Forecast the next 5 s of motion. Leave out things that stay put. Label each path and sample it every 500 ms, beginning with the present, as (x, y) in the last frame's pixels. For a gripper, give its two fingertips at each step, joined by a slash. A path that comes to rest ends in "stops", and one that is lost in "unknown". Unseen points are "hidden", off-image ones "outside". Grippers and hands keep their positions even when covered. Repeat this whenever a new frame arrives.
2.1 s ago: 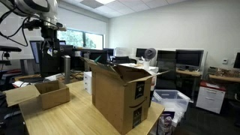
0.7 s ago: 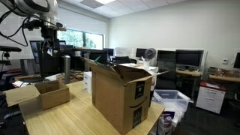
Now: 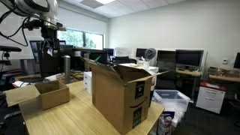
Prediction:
gripper: (54, 57)/(46, 58) (54, 57)/(46, 58) (54, 57)/(46, 58) (53, 58)/(45, 58) (51, 63)/(45, 63) (47, 70)/(45, 70) (43, 72)/(41, 72) (34, 73)/(32, 71) (34, 73)/(32, 71) (33, 74)/(30, 71) (30, 78)/(26, 75)

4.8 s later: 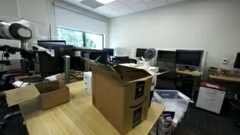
small open cardboard box: (41, 94) (41, 94) (42, 94) (42, 94) (43, 94) (43, 94) (42, 93) (42, 91) (43, 88) (44, 84) (45, 80)
gripper: (31, 76)/(27, 73) (32, 81)/(28, 78) (36, 85)/(33, 83) (42, 84)/(40, 82) (48, 79)/(45, 77) (49, 82)/(47, 81) (48, 86)/(47, 85) (45, 85)/(45, 84) (46, 81)/(46, 80) (48, 76)/(48, 75) (51, 71)/(51, 70)

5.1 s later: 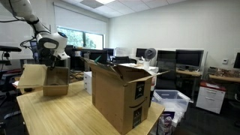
small open cardboard box: (45, 79) (47, 75) (45, 74) (44, 73) (47, 71) (52, 65) (57, 56) (63, 55) (64, 52) (65, 51) (65, 53)
orange tape roll: (54, 87) (55, 85) (54, 84) (53, 83) (57, 83) (63, 75) (69, 65) (74, 65) (75, 62) (77, 66) (70, 95)
gripper: (51, 70)/(51, 69) (53, 65)/(53, 65) (51, 63)/(51, 62) (51, 62)/(51, 61) (56, 62)/(56, 61) (61, 54)/(62, 53) (63, 44)/(63, 43) (70, 44)/(70, 43) (69, 40)/(69, 39) (69, 39)/(69, 37) (72, 42)/(72, 40)

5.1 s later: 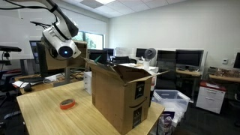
small open cardboard box: (65, 54) (58, 55) (50, 57) (48, 60) (49, 66) (49, 71) (44, 76) (39, 81) (29, 97) stops
orange tape roll: (67, 104) (69, 106) (71, 107) stops
gripper: (70, 42)/(70, 41) (66, 44)/(66, 43) (55, 45)/(55, 44) (42, 50)/(41, 49) (40, 60)/(39, 59) (41, 66)/(40, 66) (36, 71)/(35, 71) (32, 74)/(31, 74) (32, 75)/(30, 75) (33, 75)/(32, 76) (42, 77)/(42, 76)

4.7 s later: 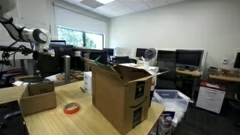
gripper: (37, 76)/(36, 76) (44, 77)/(44, 76) (47, 82)/(47, 82) (44, 85)/(44, 85) (35, 82)/(35, 82) (35, 81)/(35, 81) (49, 79)/(49, 79) (58, 81)/(58, 81) (65, 82)/(64, 81) stops

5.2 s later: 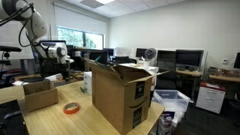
gripper: (67, 81)/(65, 79) (73, 84)/(68, 82) (79, 83)/(73, 81) (83, 82)/(76, 81) (85, 81)/(77, 81) (87, 80)/(79, 81) (93, 80)/(85, 82) (93, 80)/(85, 82) (94, 81)/(85, 83) (89, 82)/(81, 83) (83, 84)/(74, 84)

